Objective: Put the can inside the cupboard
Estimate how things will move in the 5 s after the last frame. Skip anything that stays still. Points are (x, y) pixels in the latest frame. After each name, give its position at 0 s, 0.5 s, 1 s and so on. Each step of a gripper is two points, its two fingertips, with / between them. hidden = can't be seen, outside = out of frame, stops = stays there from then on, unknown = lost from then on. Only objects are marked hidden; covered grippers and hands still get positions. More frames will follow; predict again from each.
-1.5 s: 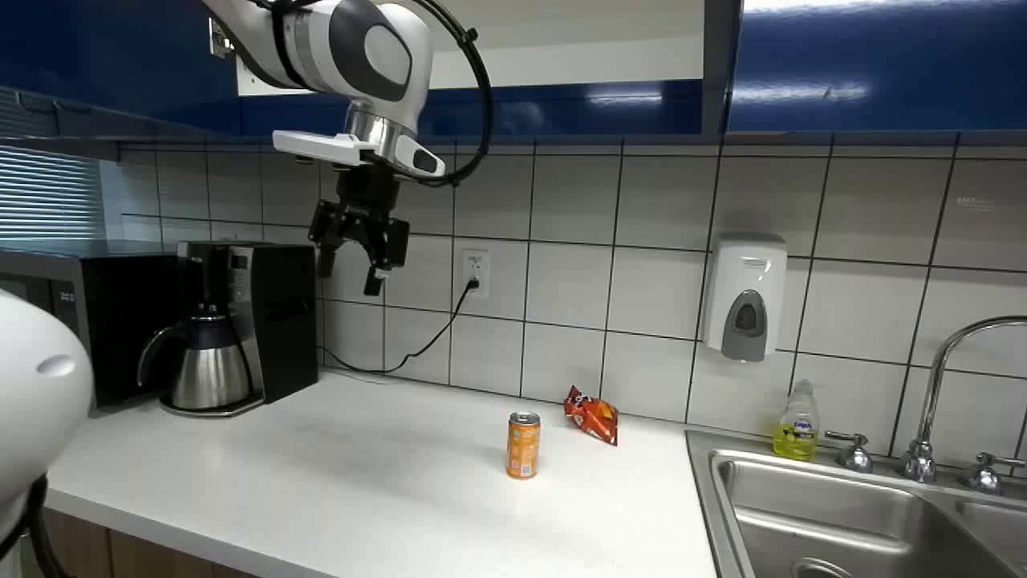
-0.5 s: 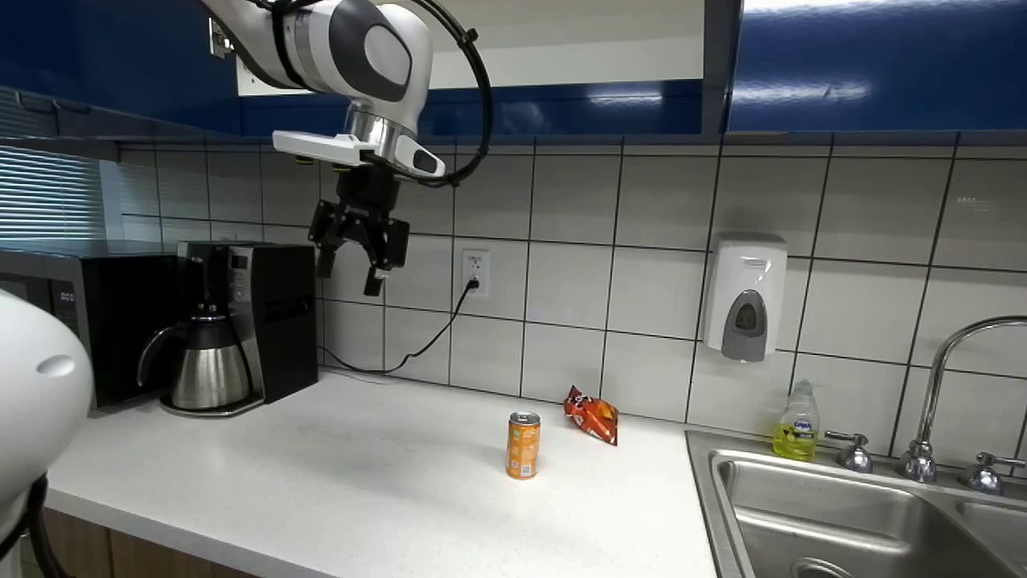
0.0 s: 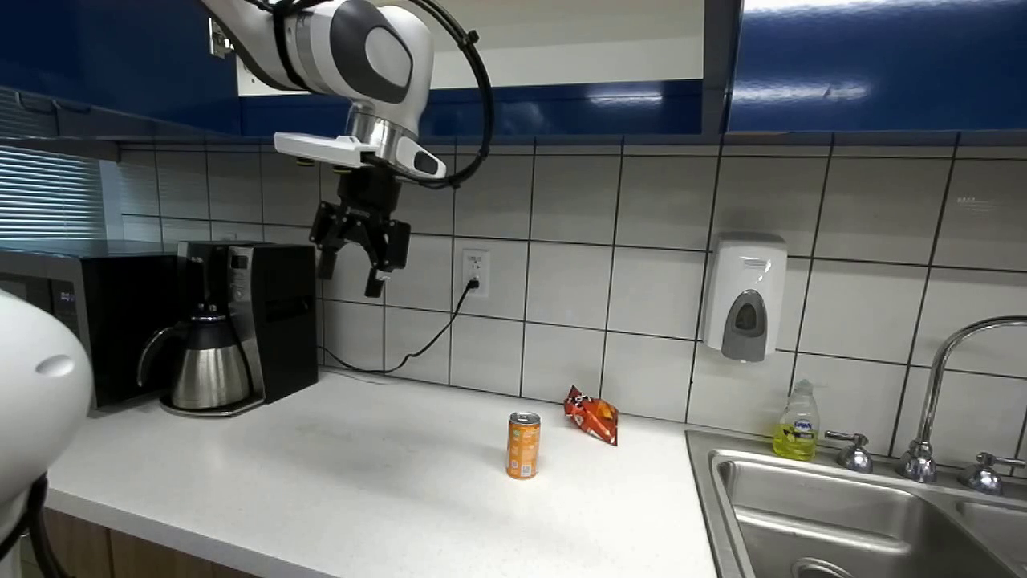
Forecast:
gripper: (374, 297)/(326, 281) (408, 330)/(364, 312) (436, 380)/(393, 362) (460, 421)/(418, 404) (487, 438)/(446, 422) (505, 445)/(464, 431) (519, 455)/(479, 439) (528, 463)/(488, 448) (540, 456)/(502, 441) stops

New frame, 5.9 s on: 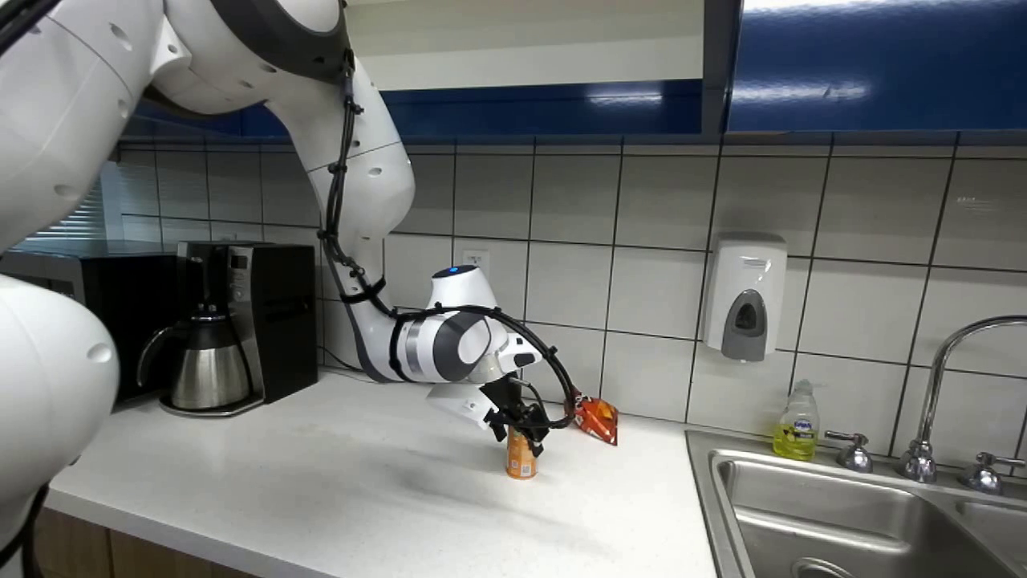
orange soda can: (523, 445) (522, 445) (518, 433) (500, 407) (472, 373) (446, 328) (415, 289) (394, 228) (374, 162) (374, 99) (383, 64)
gripper: (538, 451)/(502, 439) (533, 452)/(509, 444) (531, 447)/(507, 439) (511, 416)/(488, 409) (487, 383)/(461, 380) (461, 334)/(435, 332) (429, 296)/(403, 293) (407, 238)/(381, 238) (391, 163)/(364, 165) (390, 99)/(362, 102) (400, 64)/(373, 67)

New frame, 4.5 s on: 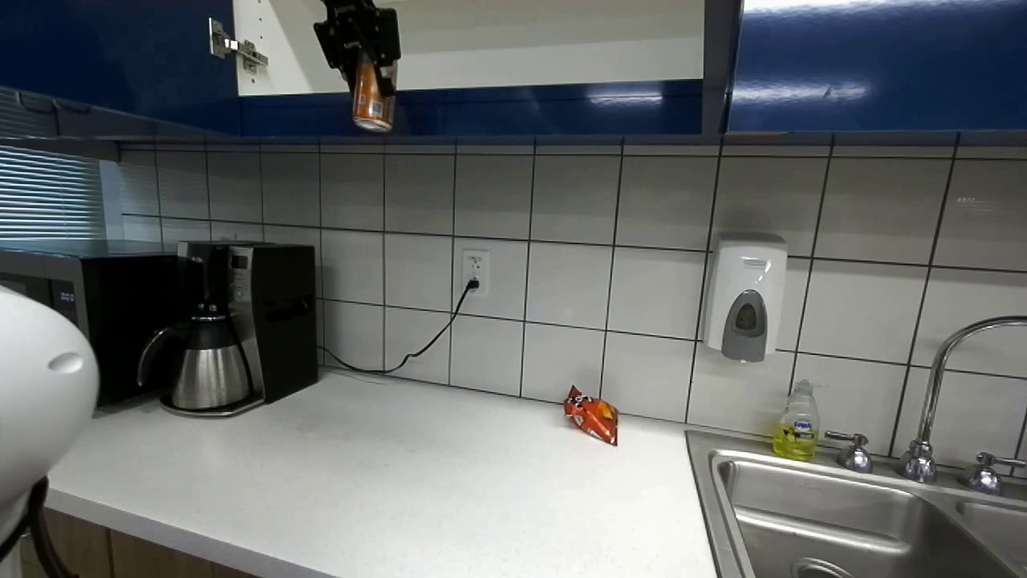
orange soda can: (374, 95) (384, 63) (396, 51) (409, 54) (427, 71) (429, 67) (431, 63) stops
gripper: (390, 96)/(363, 99) (401, 62)/(374, 66) (412, 51)/(386, 54) (423, 53)/(398, 57) (440, 69)/(416, 72) (452, 60)/(417, 66) (448, 60)/(412, 64) (440, 46)/(402, 51) (422, 17)/(382, 25) (391, 23)/(348, 33) (377, 86)/(334, 90)

